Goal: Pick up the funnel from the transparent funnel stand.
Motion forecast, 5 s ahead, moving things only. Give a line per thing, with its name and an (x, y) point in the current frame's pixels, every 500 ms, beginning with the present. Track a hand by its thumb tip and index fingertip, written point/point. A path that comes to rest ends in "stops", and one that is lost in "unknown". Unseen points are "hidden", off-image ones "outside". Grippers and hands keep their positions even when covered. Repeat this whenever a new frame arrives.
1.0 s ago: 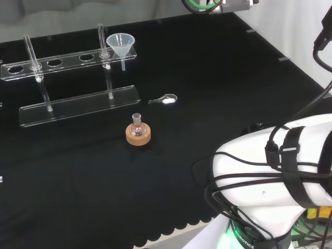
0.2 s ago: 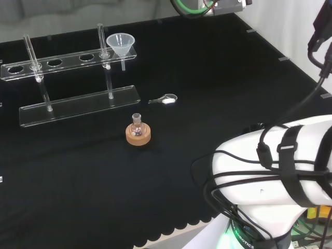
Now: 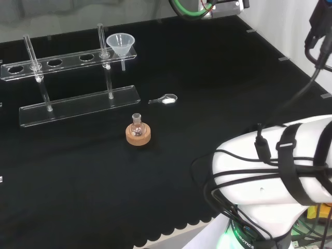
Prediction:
robot hand: outside outside outside outside (118, 22)/(127, 10) (114, 26)/(124, 16) (114, 39)/(121, 23) (113, 46)/(119, 27) (111, 49)/(117, 31) (114, 52)/(118, 33) (116, 54)/(118, 35)

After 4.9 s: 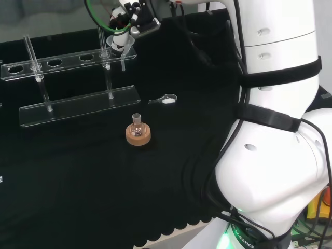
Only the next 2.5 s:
translucent plastic funnel: (121, 47) (121, 47) (121, 47) (122, 46) (125, 38) (129, 17)
robot hand: (116, 54)/(118, 35) (116, 54)/(118, 36) (116, 55)/(118, 37) (117, 54)/(119, 37) (120, 47)/(123, 29) (121, 25)/(126, 8)

